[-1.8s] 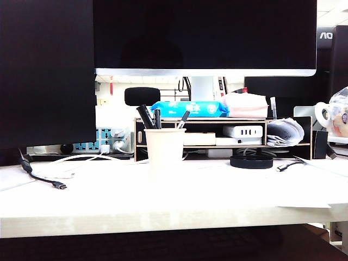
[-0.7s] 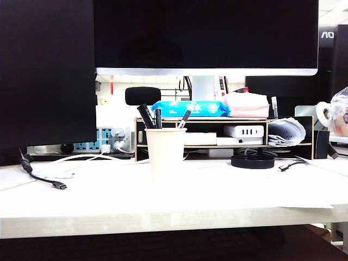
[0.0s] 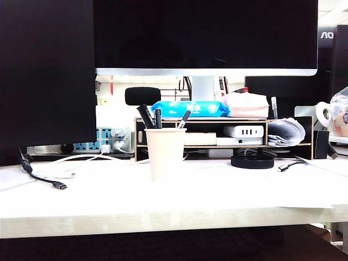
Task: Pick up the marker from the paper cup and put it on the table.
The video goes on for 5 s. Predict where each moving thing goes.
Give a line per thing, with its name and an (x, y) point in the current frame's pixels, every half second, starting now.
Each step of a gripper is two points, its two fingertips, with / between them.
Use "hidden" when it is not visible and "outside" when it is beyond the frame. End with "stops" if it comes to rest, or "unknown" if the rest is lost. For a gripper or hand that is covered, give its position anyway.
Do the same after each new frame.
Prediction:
robot's left gripper: outside (55, 68)/(55, 68) (91, 111)/(91, 111) (98, 115)/(98, 115) (99, 111)/(99, 111) (99, 111)/(99, 111) (99, 110)/(99, 110) (99, 109)/(99, 109) stops
robot's right gripper: outside (235, 39)/(237, 41) (177, 76)/(178, 77) (141, 79)/(153, 79) (136, 92)/(149, 90) (133, 102)/(146, 99) (130, 104)/(143, 101) (133, 108)/(146, 104) (134, 112)/(147, 108) (135, 113)/(146, 109) (136, 108)/(145, 106)

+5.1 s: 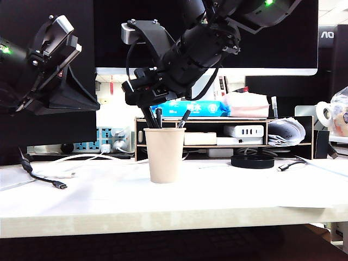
thick black marker: (156, 134) (158, 110) (157, 84) (197, 72) (226, 87) (234, 120) (233, 119) (228, 131) (223, 139) (220, 147) (221, 156)
robot's left gripper: (99, 107)/(99, 107) (99, 107)/(99, 107) (99, 108)/(99, 108) (99, 108)/(99, 108) (99, 108)/(99, 108) (99, 108)/(99, 108) (101, 113)/(101, 113) (103, 111)/(103, 111) stops
robot's right gripper: (137, 106)/(146, 103) (140, 89)/(149, 87) (142, 53)/(152, 52) (181, 12)/(191, 11) (219, 54)/(229, 53) (217, 89)/(226, 88) (221, 84)/(228, 86) (218, 100)/(224, 105) (216, 121)/(221, 127) (222, 125)/(227, 131) (222, 140)/(227, 146)

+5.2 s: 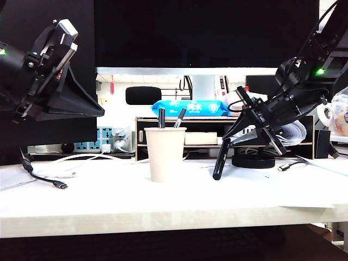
thick black marker: (221, 159) (220, 161) (198, 168) (187, 168) stops
robot's left gripper: (104, 113)/(104, 113) (104, 113)/(104, 113) (104, 113)/(104, 113) (104, 108)/(104, 108) outside outside outside outside outside outside outside
robot's right gripper: (223, 140)/(227, 147) (223, 138)/(229, 146) (223, 137)/(228, 145) (227, 108)/(228, 110) (245, 37)/(246, 38) outside outside (315, 2)/(317, 4) outside stops

